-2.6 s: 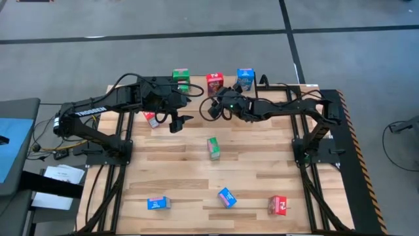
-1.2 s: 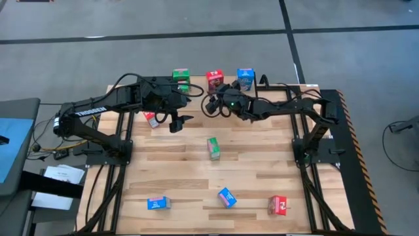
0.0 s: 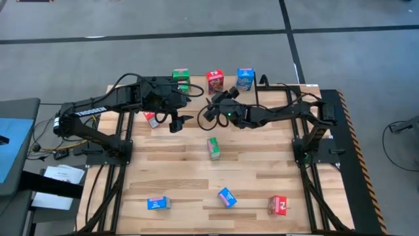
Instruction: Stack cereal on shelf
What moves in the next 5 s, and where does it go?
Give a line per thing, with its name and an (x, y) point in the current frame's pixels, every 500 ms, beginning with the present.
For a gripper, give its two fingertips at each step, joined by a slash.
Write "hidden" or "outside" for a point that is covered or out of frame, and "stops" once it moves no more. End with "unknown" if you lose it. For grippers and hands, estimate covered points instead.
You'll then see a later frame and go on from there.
robot's left gripper: (191, 101)/(193, 116) (191, 101)/(193, 116) (191, 101)/(193, 116) (191, 101)/(193, 116) (191, 101)/(193, 116) (191, 101)/(193, 117) (187, 105)/(190, 120) (177, 112)/(179, 127) (175, 118)/(177, 133) stops
robot's right gripper: (206, 99)/(214, 92) (204, 98)/(213, 91) (203, 95)/(211, 88) (202, 92)/(210, 85) (202, 92)/(210, 85) (202, 98)/(210, 90) (212, 106)/(219, 96) (218, 128)/(224, 117) (224, 158)/(227, 146) (229, 178)/(231, 168) (228, 177)/(228, 165)

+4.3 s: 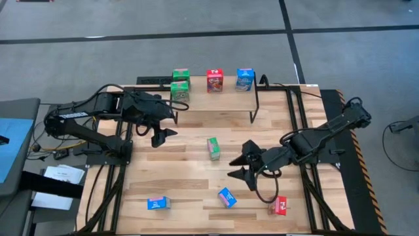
robot's right gripper: (228, 174)/(230, 164) (229, 177)/(230, 166) (228, 176)/(228, 164) (229, 177)/(229, 165) (225, 177)/(224, 164) (222, 173)/(220, 160) (222, 173)/(221, 157) (225, 180)/(224, 166) (227, 190)/(224, 174) (228, 192)/(231, 179) (228, 196)/(234, 184)

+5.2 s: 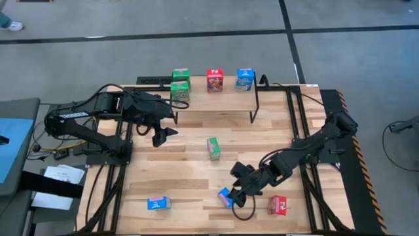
blue cereal box: (227, 198) (227, 198) (227, 198) (227, 198) (228, 197) (229, 196) (230, 190) (233, 168) (238, 138) (243, 107) (245, 102)
robot's right gripper: (227, 197)/(234, 186) (226, 200)/(234, 189) (224, 201)/(232, 191) (225, 203)/(232, 193) (226, 202)/(232, 194) (227, 200)/(232, 194) (229, 197)/(234, 191) (231, 171)/(235, 165) (237, 127)/(241, 124) (242, 104)/(248, 102) (242, 96)/(247, 96)

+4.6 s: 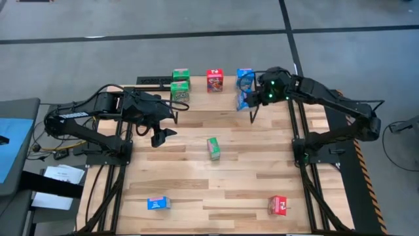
blue cereal box: (244, 101) (245, 102) (245, 103) (245, 111) (245, 129) (245, 143) (245, 142) (245, 142) (245, 142) (247, 142) (249, 143)
robot's right gripper: (243, 101)/(248, 100) (242, 96)/(247, 96) (241, 95)/(248, 94) (241, 95)/(248, 94) (239, 101)/(246, 99) (244, 133)/(251, 128) (247, 141)/(256, 138) (244, 145)/(254, 144) (236, 146)/(251, 149) (235, 148)/(250, 151) (239, 152)/(255, 151)

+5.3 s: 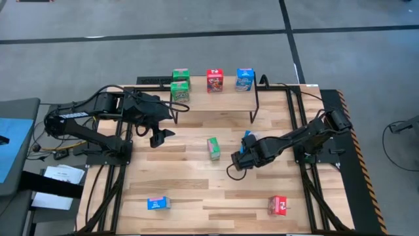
blue cereal box: (249, 144) (249, 144) (249, 144) (249, 142) (248, 141) (246, 138) (240, 142) (238, 149) (241, 155) (243, 161) (242, 161)
robot's right gripper: (239, 155)/(254, 150) (242, 159)/(252, 147) (246, 163)/(252, 150) (246, 159)/(247, 156) (248, 157)/(248, 157) (247, 146)/(247, 145) (239, 142)/(239, 142) (239, 152)/(240, 152) (240, 156)/(241, 156) (242, 154)/(247, 155) (245, 152)/(252, 150)

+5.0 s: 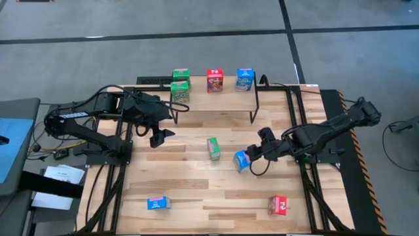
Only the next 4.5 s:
blue cereal box: (242, 161) (242, 161) (242, 161) (242, 162) (242, 159) (243, 144) (244, 130) (244, 115) (244, 100) (245, 93)
robot's right gripper: (245, 152)/(252, 150) (243, 159)/(252, 155) (238, 161)/(253, 155) (239, 165)/(253, 158) (242, 163)/(249, 160) (245, 152)/(249, 147) (247, 121)/(249, 114) (251, 99)/(251, 91) (250, 100)/(250, 93) (248, 98)/(249, 88)

